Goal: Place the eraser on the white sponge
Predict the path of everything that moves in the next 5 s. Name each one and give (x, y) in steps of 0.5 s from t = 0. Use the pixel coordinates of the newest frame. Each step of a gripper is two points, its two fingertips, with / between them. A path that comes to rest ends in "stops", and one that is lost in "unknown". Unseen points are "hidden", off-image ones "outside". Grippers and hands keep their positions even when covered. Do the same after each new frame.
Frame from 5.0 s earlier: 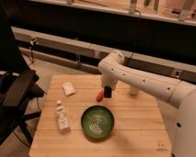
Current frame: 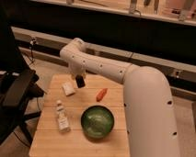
black eraser: (80, 82) (80, 81) (79, 81) (79, 81) (78, 81) (77, 80) (77, 80) (76, 80) (76, 80) stops
robot's right gripper: (83, 79)/(77, 80) (80, 79)/(75, 80) (79, 78)/(74, 80) (78, 78)/(73, 80) (77, 78)/(72, 79) (76, 78)/(72, 79) stops

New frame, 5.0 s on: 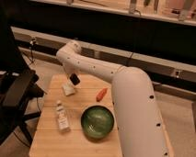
black eraser: (75, 79) (75, 80) (74, 80) (74, 80) (74, 81) (74, 81) (74, 81) (74, 82) (74, 82) (73, 85) (71, 88)
robot's right gripper: (76, 76)/(71, 78) (76, 76)/(71, 78) (76, 76)/(71, 78) (76, 76)/(71, 78) (75, 76)/(71, 78) (75, 75)/(71, 78) (75, 75)/(71, 78) (75, 76)/(71, 79) (74, 79)/(70, 82) (71, 82)/(68, 86) (72, 84)/(67, 89)

